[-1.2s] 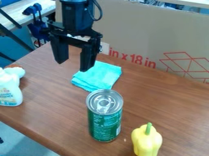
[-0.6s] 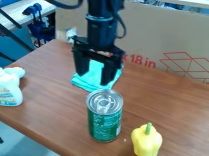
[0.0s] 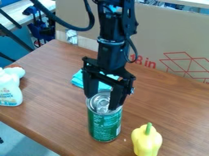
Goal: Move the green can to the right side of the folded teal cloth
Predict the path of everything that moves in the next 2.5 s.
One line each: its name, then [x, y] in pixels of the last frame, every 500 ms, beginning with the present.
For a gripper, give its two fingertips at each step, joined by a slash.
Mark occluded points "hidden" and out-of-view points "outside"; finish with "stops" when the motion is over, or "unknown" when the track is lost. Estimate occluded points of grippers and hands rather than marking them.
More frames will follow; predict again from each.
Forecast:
green tin can: [105, 115] [108, 111] [111, 107] [115, 102] [119, 94] [124, 86]
black robot gripper: [91, 96]/[113, 109] [95, 96]/[118, 107] [100, 96]/[122, 105] [105, 92]/[126, 101] [113, 77]/[131, 86] [120, 62]/[136, 71]

